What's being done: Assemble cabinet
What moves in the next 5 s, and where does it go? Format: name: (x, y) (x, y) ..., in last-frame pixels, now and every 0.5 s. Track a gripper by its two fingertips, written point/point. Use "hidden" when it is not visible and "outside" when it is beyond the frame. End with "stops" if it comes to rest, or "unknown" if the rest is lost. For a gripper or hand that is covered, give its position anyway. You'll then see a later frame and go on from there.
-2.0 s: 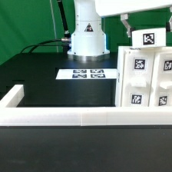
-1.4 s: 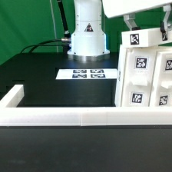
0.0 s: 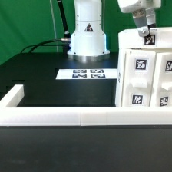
white cabinet top: (149, 38) (147, 40) (146, 40) (146, 40) (146, 40) (146, 40) (146, 40) (146, 40) (146, 40) (148, 41) (149, 41)
white cabinet door: (139, 82) (136, 83) (134, 83) (134, 83) (134, 83) (134, 83) (134, 83) (134, 83) (134, 83) (136, 83) (137, 83)
white cabinet door: (166, 84) (163, 83) (161, 83) (161, 83) (161, 83) (161, 83) (161, 83) (161, 83) (161, 83) (163, 83) (163, 83)
gripper: (151, 33)/(145, 35) (154, 31)/(148, 32) (157, 24)/(156, 22) (154, 23)/outside (149, 25)/outside (143, 26)/outside (146, 25)/outside (141, 29)/(164, 25) (141, 39)/(159, 32) (141, 44)/(157, 37) (140, 43)/(157, 38)

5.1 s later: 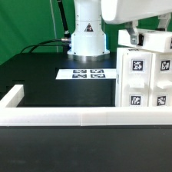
white cabinet top: (149, 41) (150, 40) (149, 40) (147, 40) (147, 41) (147, 41) (146, 41) (144, 41) (143, 41) stops
white cabinet body: (146, 79) (145, 79) (146, 79) (145, 79) (145, 79) (145, 78) (144, 78) (143, 78) stops
white cabinet door: (137, 83) (135, 82) (136, 82) (135, 82) (134, 82) (134, 81) (132, 81) (130, 81) (128, 81) stops
white cabinet door: (163, 83) (162, 83) (162, 83) (162, 83) (162, 83) (161, 82) (160, 82) (159, 82) stops
gripper: (139, 43)/(158, 38) (134, 43)/(162, 39) (135, 42)/(163, 39) (137, 42)/(163, 39) (140, 42)/(158, 41) (146, 42)/(155, 43) (153, 41)/(150, 44) (157, 39)/(149, 45) (159, 24)/(153, 25) (154, 25)/(170, 22) (148, 27)/outside

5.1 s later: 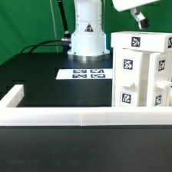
white cabinet top: (143, 41) (143, 41) (143, 41) (143, 42) (143, 42) (145, 41) (146, 41) (144, 41) (144, 41) (145, 41) (148, 39)
white cabinet door: (128, 81) (128, 81) (128, 81) (128, 81) (128, 81) (128, 81) (128, 80) (128, 80) (129, 81) (129, 81) (124, 80)
white cabinet door: (158, 83) (158, 83) (158, 83) (158, 83) (158, 83) (158, 83) (158, 83) (159, 83) (160, 83) (163, 84) (164, 84)
gripper: (147, 28)/outside (139, 29)/outside (140, 31)/(170, 25) (134, 39)/(158, 33) (135, 41)/(153, 35) (133, 40)/(155, 36) (131, 40)/(159, 36) (132, 39)/(159, 36) (134, 38)/(156, 37) (139, 37)/(151, 37) (148, 34)/(149, 36)

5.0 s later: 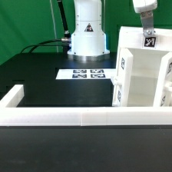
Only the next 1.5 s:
white cabinet top: (148, 39) (148, 38) (137, 41) (137, 41)
white cabinet body: (144, 77) (142, 74) (135, 78) (135, 78)
white cabinet door: (124, 80) (124, 75) (106, 80) (106, 80)
white cabinet door: (164, 84) (163, 85) (148, 83) (148, 83)
gripper: (148, 34)/(149, 36) (155, 32)/(149, 34) (160, 24)/(155, 26) outside

